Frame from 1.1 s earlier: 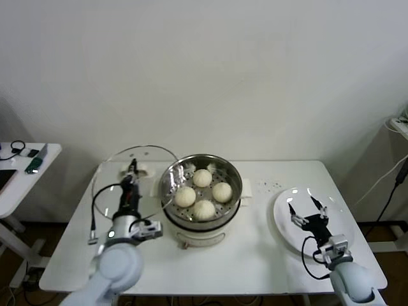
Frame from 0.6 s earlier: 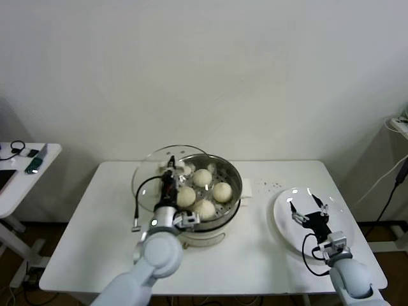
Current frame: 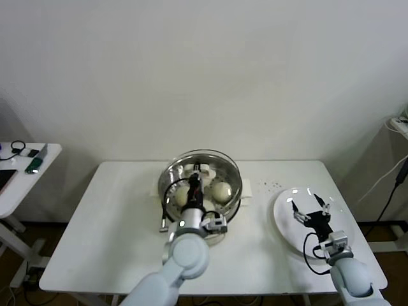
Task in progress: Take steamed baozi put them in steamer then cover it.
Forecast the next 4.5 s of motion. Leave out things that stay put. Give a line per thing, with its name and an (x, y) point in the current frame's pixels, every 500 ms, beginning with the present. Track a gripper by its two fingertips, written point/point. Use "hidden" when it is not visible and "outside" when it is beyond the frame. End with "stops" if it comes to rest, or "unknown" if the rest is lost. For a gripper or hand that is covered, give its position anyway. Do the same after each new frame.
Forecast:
robot's left gripper: (194, 161)/(195, 163) (198, 163)/(199, 165) (200, 166)/(200, 168) (200, 166)/(200, 168) (203, 167)/(203, 169) (204, 168)/(204, 170) (203, 161)/(205, 173) (189, 161)/(195, 179) (153, 165)/(168, 183) (118, 183)/(145, 194)

